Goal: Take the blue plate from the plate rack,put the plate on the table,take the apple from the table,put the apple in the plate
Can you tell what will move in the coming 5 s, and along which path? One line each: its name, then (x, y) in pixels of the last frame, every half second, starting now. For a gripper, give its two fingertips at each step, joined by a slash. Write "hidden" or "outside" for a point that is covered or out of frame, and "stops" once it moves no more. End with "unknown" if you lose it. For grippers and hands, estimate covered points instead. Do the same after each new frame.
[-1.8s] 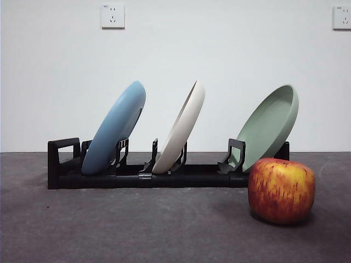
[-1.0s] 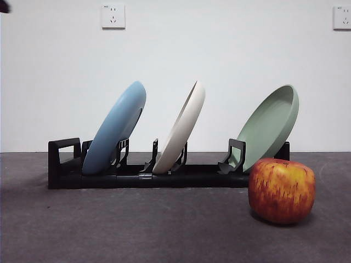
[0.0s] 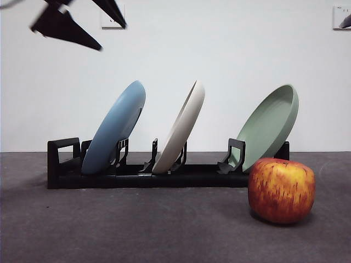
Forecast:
blue plate: (114, 128) (114, 128) (117, 114) (105, 56) (81, 15) (97, 147) (128, 207) (135, 213) stops
red and yellow apple: (281, 191) (281, 191) (281, 191) (281, 191) (281, 191) (281, 191) (281, 191) (281, 191) (282, 191) (259, 134) (200, 153)
left gripper: (101, 49)/(126, 28) (116, 78)/(139, 65) (131, 80)/(148, 76) (143, 55)/(149, 56) outside (141, 186)/(146, 180) (167, 230)/(169, 219) outside outside outside outside
right gripper: (339, 26)/(341, 28) (339, 26)/(341, 28) (339, 26)/(342, 28) (331, 19)/(333, 21) (319, 11)/(321, 13) (319, 12)/(322, 15) (313, 10)/(315, 13) (271, 71)/(316, 92) (254, 172)/(318, 183) (229, 139)/(292, 134) (171, 162)/(232, 152)

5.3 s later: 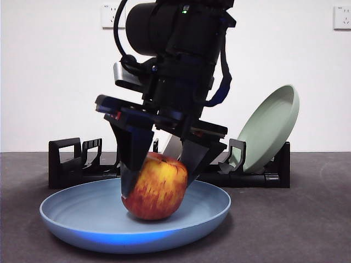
left gripper: outside outside outside (83, 22)/(86, 19) (48, 45)/(52, 40) outside outside outside outside outside outside
right gripper: (125, 197)/(185, 186) (112, 171)/(182, 172) (219, 13)/(222, 16) (234, 23)/(237, 27) (259, 61)/(262, 66) (271, 79)/(275, 85) (271, 79)/(275, 85) (271, 79)/(275, 85) (271, 79)/(275, 85) (289, 69)/(292, 75) (337, 42)/(340, 47)

